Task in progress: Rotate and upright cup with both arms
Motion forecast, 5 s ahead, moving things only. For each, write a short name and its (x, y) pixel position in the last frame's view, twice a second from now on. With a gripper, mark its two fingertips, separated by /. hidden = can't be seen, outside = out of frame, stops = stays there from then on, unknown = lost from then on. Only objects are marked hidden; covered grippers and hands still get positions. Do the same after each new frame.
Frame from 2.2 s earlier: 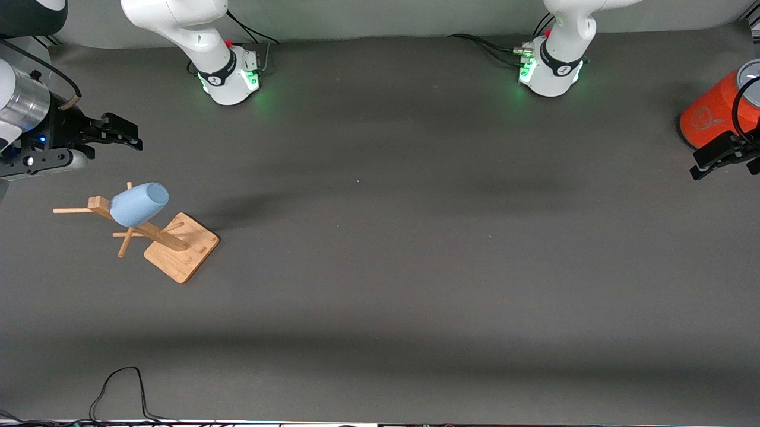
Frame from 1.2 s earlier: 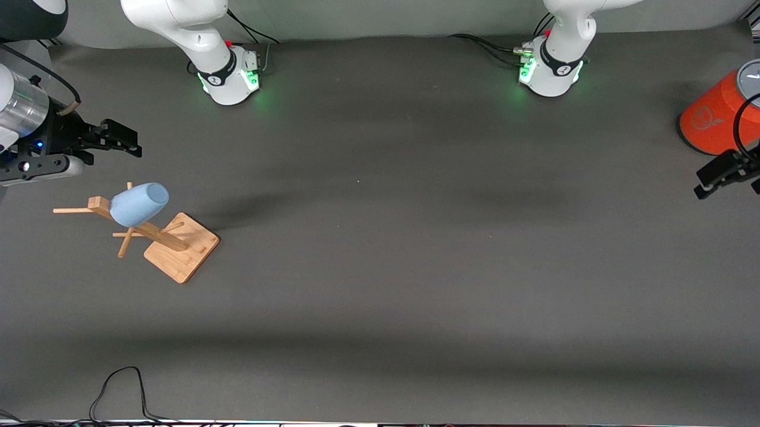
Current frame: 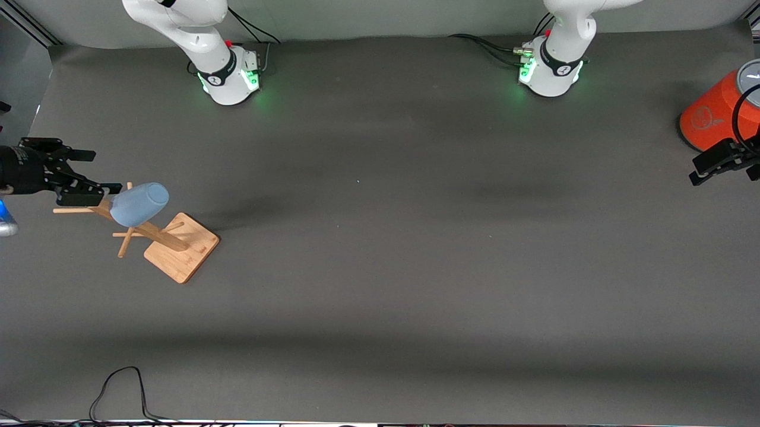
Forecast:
light blue cup: (140, 204) (140, 204) (140, 204) (140, 204) (141, 203) (141, 202) (140, 202) (139, 201) (146, 197) (153, 193) (206, 196)
robot's left gripper: (694, 181)/(748, 176) (686, 167)/(738, 162) (682, 163)/(734, 159) (682, 161)/(734, 157) (682, 161)/(734, 157) (683, 162)/(735, 158) (682, 161)/(734, 157) (685, 158)/(738, 155) stops
robot's right gripper: (96, 157)/(120, 187) (113, 168)/(137, 197) (121, 173)/(144, 203) (137, 180)/(159, 209) (145, 182)/(164, 207) (148, 183)/(165, 206) (147, 183)/(165, 205) (144, 183)/(161, 205) (151, 179)/(169, 201) (158, 173)/(176, 196) (180, 159)/(200, 180)

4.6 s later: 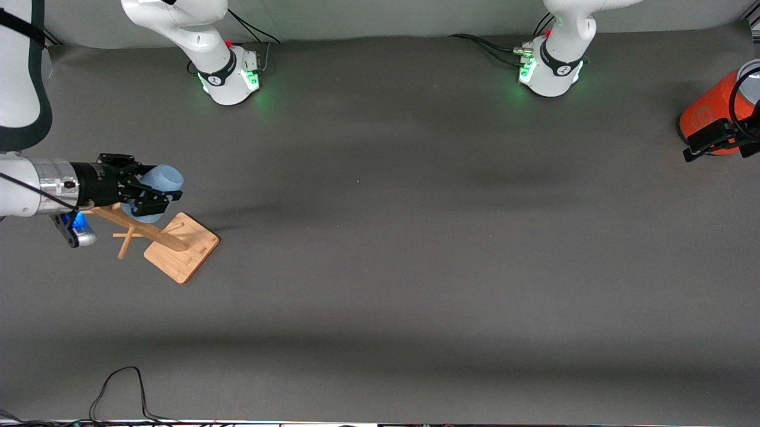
light blue cup: (154, 192) (219, 198) (284, 203) (349, 208) (382, 216) (408, 223) (413, 221) (411, 221) (408, 221) stops
robot's left gripper: (688, 157)/(741, 153) (687, 157)/(740, 153) (687, 158)/(741, 154) (686, 173)/(735, 167) (659, 194)/(700, 177) (602, 218)/(631, 189) (552, 215)/(578, 182) (504, 212)/(524, 179) (474, 219)/(489, 186) (420, 229)/(431, 197) (405, 233)/(415, 202)
robot's right gripper: (162, 171)/(180, 194) (189, 156)/(210, 175) (253, 156)/(280, 170) (341, 183)/(370, 190) (391, 211)/(417, 212) (393, 217)/(416, 214) (394, 207)/(424, 202) (365, 191)/(400, 186) (253, 179)/(296, 172) (170, 175)/(215, 170) (128, 159)/(170, 158)

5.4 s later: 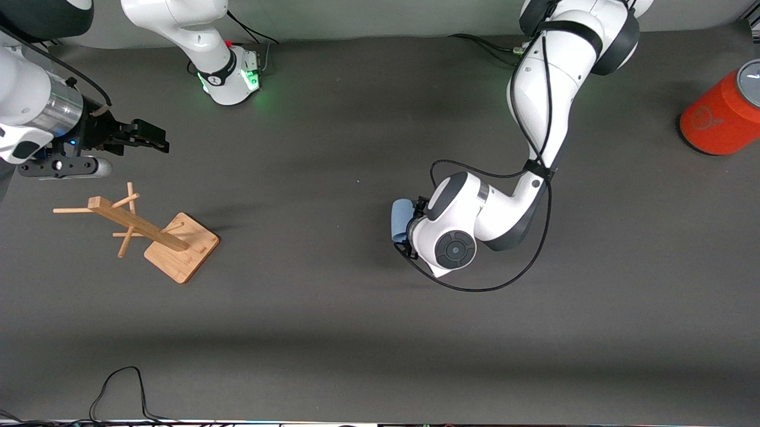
robot's left gripper: (406, 240)/(415, 208) (406, 235)/(412, 212) (410, 213)/(411, 210) (414, 220)/(414, 217) (406, 212)/(405, 209) (401, 211)/(399, 200) (402, 219)/(399, 188) (410, 205)/(426, 173) (490, 194)/(527, 170) (593, 177)/(641, 169) (666, 140)/(720, 137)
robot's right gripper: (123, 150)/(165, 148) (99, 148)/(140, 148) (93, 148)/(134, 145) (97, 149)/(139, 144) (105, 147)/(147, 141) (102, 145)/(144, 140) (98, 144)/(140, 139) (97, 142)/(139, 139) (96, 142)/(138, 139) (88, 142)/(132, 140) (87, 142)/(131, 140)

